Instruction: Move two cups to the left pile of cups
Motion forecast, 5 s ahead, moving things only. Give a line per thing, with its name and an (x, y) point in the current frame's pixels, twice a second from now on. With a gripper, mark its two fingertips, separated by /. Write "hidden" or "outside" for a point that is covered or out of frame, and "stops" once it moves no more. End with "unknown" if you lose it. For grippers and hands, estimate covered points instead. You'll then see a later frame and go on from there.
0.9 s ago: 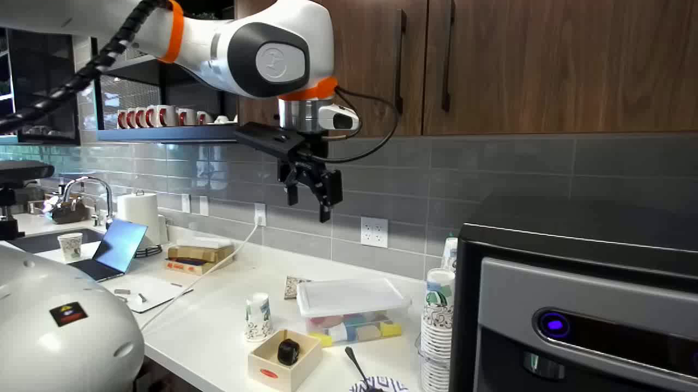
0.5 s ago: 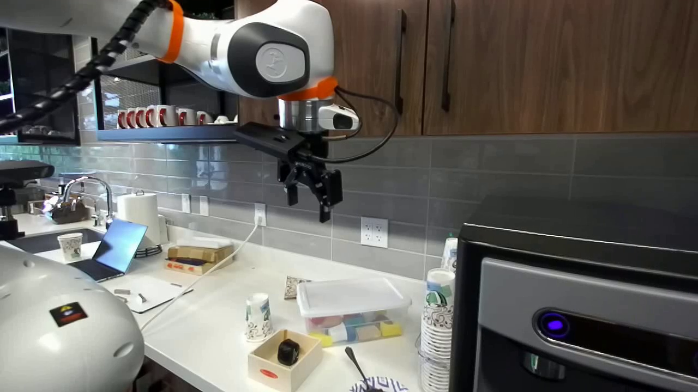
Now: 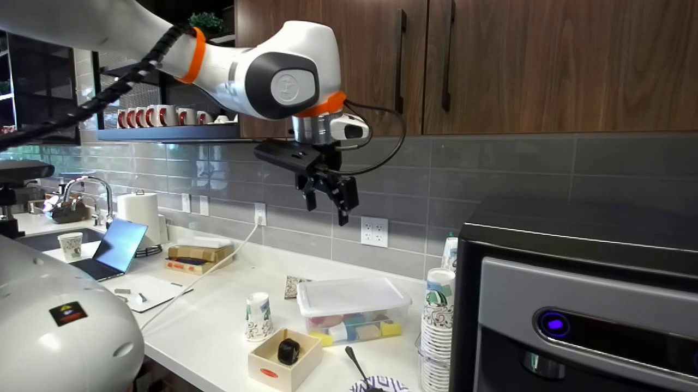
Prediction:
nested patterned paper cups: (440, 299) (440, 299) (440, 299) (440, 299) (440, 299) (437, 299) (439, 293) (440, 286) (434, 266) (417, 241) (399, 230)
nested patterned paper cups: (438, 310) (438, 310) (438, 310) (438, 310) (438, 310) (437, 310) (439, 304) (440, 297) (436, 279) (431, 283) (392, 345)
gripper: (343, 224)/(313, 211) (381, 249)/(350, 240) (418, 257)/(384, 254) (433, 265)/(399, 264) (436, 275)/(407, 275) (433, 273)/(424, 273) (433, 273)/(431, 273) (434, 264)/(432, 264) (424, 239)/(422, 239) (402, 216)/(401, 217) (386, 202)/(384, 203)

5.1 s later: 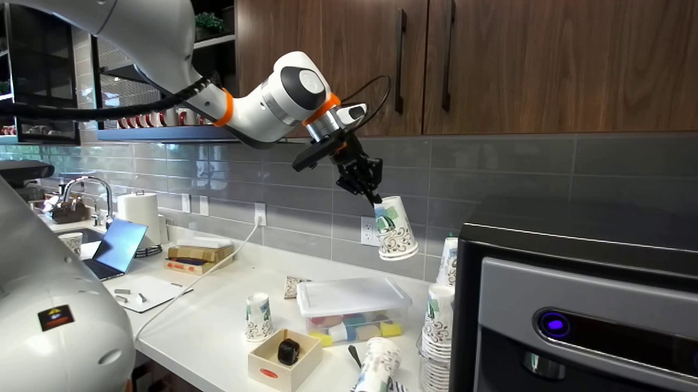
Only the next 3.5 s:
nested patterned paper cups: (395, 229) (349, 239) (312, 254) (276, 269) (258, 280) stops
gripper: (380, 204)/(378, 204) (341, 217)/(340, 217) (299, 224)/(297, 224) (267, 245)/(266, 245) (251, 263)/(249, 263) stops

